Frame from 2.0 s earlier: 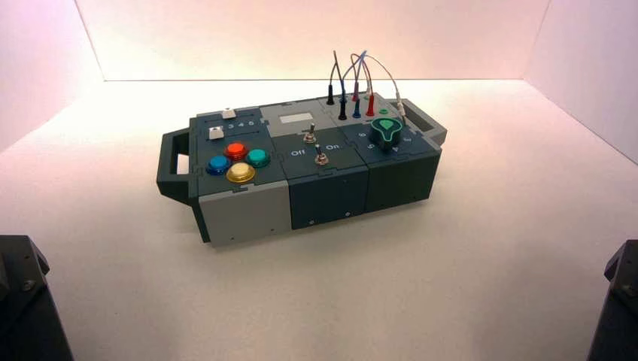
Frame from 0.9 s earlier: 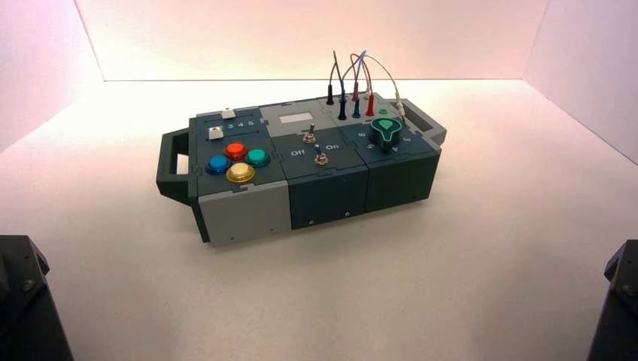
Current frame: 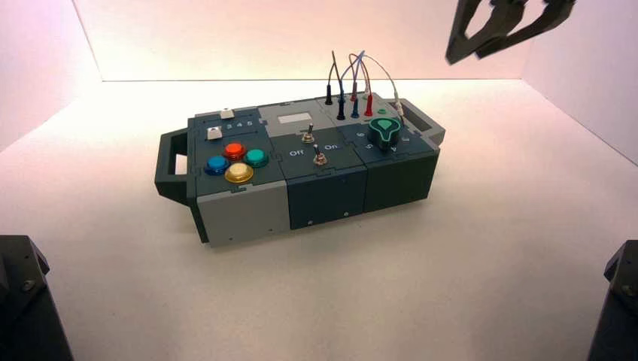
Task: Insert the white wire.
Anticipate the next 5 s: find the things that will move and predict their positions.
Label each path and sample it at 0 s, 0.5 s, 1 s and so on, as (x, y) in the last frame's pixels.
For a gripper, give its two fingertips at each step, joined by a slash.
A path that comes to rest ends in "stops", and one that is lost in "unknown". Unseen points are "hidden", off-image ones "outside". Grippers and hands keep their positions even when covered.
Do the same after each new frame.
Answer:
white wire plug: (401, 107) (401, 107) (401, 107) (401, 107) (401, 107) (401, 107) (402, 110) (398, 103) (388, 98) (383, 96) (381, 98)
robot's right gripper: (445, 49)/(513, 40) (414, 90)/(478, 72) (382, 89)/(442, 70) (376, 97)/(433, 77) (384, 96)/(441, 79) (378, 106)/(431, 90) (402, 100)/(408, 98) (398, 90)/(403, 89) (389, 70)/(395, 69) (384, 82)/(390, 81) (383, 86)/(389, 85)

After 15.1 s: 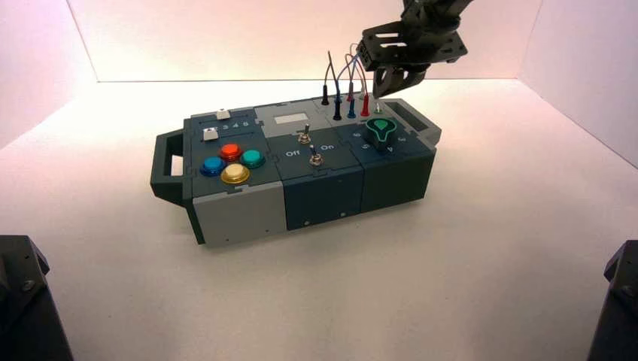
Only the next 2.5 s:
robot's right gripper: (379, 92)/(384, 91) (383, 94)/(388, 93) (380, 96)/(385, 96) (379, 97)/(384, 96) (390, 111)/(390, 111) (390, 106)/(390, 106)

